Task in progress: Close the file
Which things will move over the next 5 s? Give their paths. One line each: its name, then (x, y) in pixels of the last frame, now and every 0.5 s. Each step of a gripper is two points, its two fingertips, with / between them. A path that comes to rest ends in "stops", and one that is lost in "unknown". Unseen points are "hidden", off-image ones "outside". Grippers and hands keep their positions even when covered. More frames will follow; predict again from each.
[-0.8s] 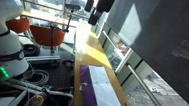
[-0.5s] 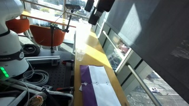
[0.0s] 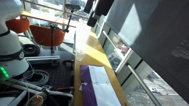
gripper: (90, 25)/(86, 13) (96, 43)/(93, 31) (104, 63)/(102, 51) (109, 83)/(107, 70) (111, 99)/(109, 85) outside/(107, 95) outside/(108, 101) outside/(110, 100) outside/(112, 97) (116, 104)/(115, 100) (124, 99)/(124, 99)

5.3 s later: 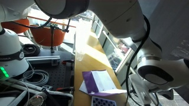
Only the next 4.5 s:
purple file folder: (101, 84) (100, 88) (92, 85) (96, 88) (100, 90) (101, 89) (100, 86) (101, 85) (101, 83) (100, 84)
gripper: (131, 92)/(130, 92) (132, 81)/(132, 81) (121, 81)/(121, 81) (126, 78)/(126, 78) (131, 76)/(130, 76) (129, 74)/(129, 74) (121, 70)/(121, 70) (116, 68)/(116, 68) (113, 65)/(109, 63) (115, 57)/(109, 49)

